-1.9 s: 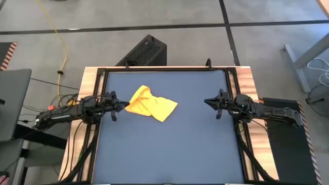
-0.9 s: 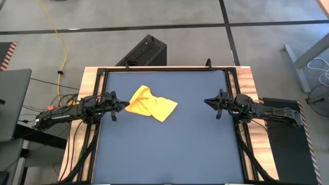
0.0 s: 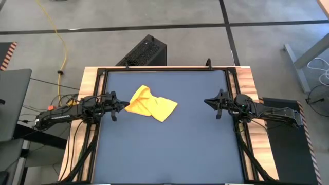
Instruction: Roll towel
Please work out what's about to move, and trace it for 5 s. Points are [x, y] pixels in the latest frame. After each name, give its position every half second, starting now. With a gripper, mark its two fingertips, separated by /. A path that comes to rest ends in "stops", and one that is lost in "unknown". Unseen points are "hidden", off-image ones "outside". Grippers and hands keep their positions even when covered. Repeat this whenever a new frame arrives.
robot's left gripper: [129, 103]/[129, 103] [129, 103]/[129, 103] [130, 106]/[130, 106] [133, 99]/[133, 99] [144, 90]/[145, 91] [146, 84]/[148, 88] [141, 85]/[142, 88] [152, 91]/[152, 91] [152, 93]/[152, 93] [152, 93]/[152, 93] [152, 96]/[152, 96]
robot's right gripper: [204, 102]/[204, 101] [204, 102]/[204, 101] [204, 102]/[204, 101] [205, 96]/[205, 95] [201, 97]/[201, 97] [188, 98]/[189, 97] [172, 100]/[172, 99] [168, 101]/[168, 100] [158, 105]/[160, 100] [153, 110]/[157, 103] [152, 106]/[154, 103]

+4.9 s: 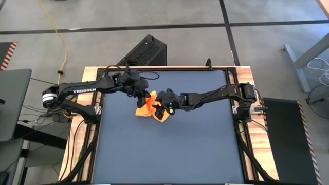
yellow towel: [154, 107] [154, 107] [154, 107] [154, 107] [155, 107] [159, 107] [162, 106] stops
robot's left gripper: [151, 95]/[151, 95] [152, 96]/[152, 96] [152, 96]/[152, 96] [151, 94]/[151, 94] [151, 94]/[151, 94] [151, 94]/[151, 95] [151, 104]/[152, 107] [159, 121]/[158, 125] [163, 118]/[163, 122] stops
robot's right gripper: [152, 106]/[155, 101] [151, 111]/[151, 109] [151, 111]/[154, 105] [150, 113]/[154, 106] [150, 112]/[151, 110] [164, 100]/[164, 100] [186, 98]/[186, 98] stops

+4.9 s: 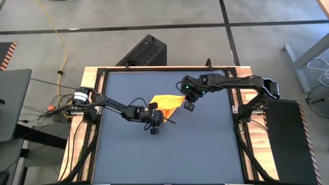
yellow towel: [164, 107] [164, 107] [162, 99] [160, 88] [160, 95] [161, 106] [161, 118] [160, 119] [158, 118] [156, 117] [155, 117]
robot's left gripper: [163, 117]/[164, 120] [163, 120]/[163, 121] [158, 102]/[158, 102] [132, 69]/[132, 69] [142, 97]/[142, 97] [146, 91]/[146, 91] [141, 99]/[141, 99] [133, 97]/[133, 97] [126, 101]/[126, 101] [125, 98]/[126, 99] [135, 94]/[138, 98]
robot's right gripper: [186, 100]/[186, 100] [185, 100]/[185, 100] [187, 96]/[187, 96] [180, 69]/[180, 69] [187, 94]/[187, 94] [177, 93]/[177, 93] [175, 97]/[175, 97] [166, 93]/[167, 93] [161, 85]/[161, 84] [154, 93]/[154, 93] [154, 91]/[154, 91]

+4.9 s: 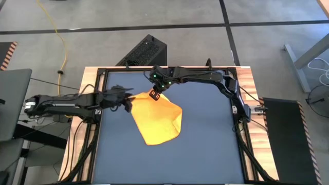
yellow towel: [155, 117] [155, 117] [155, 117] [155, 117] [154, 118] [153, 118] [149, 115] [146, 114] [145, 114] [151, 112] [156, 110]
robot's left gripper: [133, 94]/[136, 97] [140, 92]/[143, 96] [142, 90]/[143, 94] [146, 90]/[147, 93] [145, 90]/[145, 90] [143, 89]/[143, 89] [136, 89]/[136, 89] [127, 93]/[127, 93] [127, 94]/[127, 94] [129, 96]/[129, 96] [137, 100]/[137, 100]
robot's right gripper: [154, 91]/[154, 91] [154, 93]/[154, 93] [154, 94]/[154, 94] [154, 94]/[154, 94] [154, 94]/[154, 94] [141, 109]/[142, 107] [167, 112]/[168, 108] [167, 121]/[167, 118] [169, 123]/[169, 122] [180, 119]/[180, 118] [185, 110]/[185, 110]

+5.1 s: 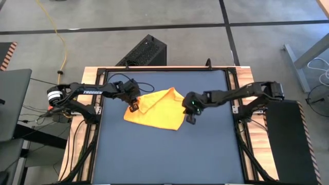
yellow towel: [157, 109] [157, 109] [161, 108] [161, 108] stops
robot's left gripper: [138, 100]/[138, 100] [133, 102]/[133, 102] [135, 101]/[135, 101] [136, 101]/[136, 101] [136, 101]/[136, 101] [136, 101]/[136, 101] [136, 101]/[136, 101] [136, 101]/[136, 101] [135, 100]/[135, 101] [134, 94]/[136, 97] [133, 99]/[134, 102]
robot's right gripper: [183, 114]/[183, 113] [179, 125]/[179, 125] [185, 121]/[185, 120] [184, 129]/[184, 126] [178, 134]/[179, 130] [185, 128]/[186, 125] [192, 122]/[193, 120] [187, 124]/[187, 122] [183, 127]/[185, 122] [187, 126]/[188, 122] [191, 120]/[193, 116]

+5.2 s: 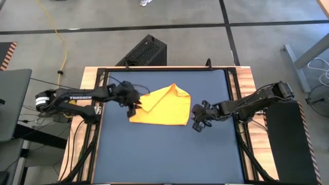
robot's left gripper: [142, 104]/[142, 107] [147, 110]/[147, 114] [150, 110]/[150, 114] [150, 110]/[150, 110] [149, 101]/[149, 101] [141, 93]/[141, 93] stops
robot's right gripper: [191, 118]/[193, 115] [191, 117]/[192, 113] [191, 116]/[192, 112] [186, 106]/[189, 103] [180, 100]/[184, 96] [174, 98]/[179, 95] [173, 96]/[177, 93] [178, 94]/[178, 94] [178, 93]/[179, 92] [178, 94]/[184, 90] [177, 96]/[184, 93]

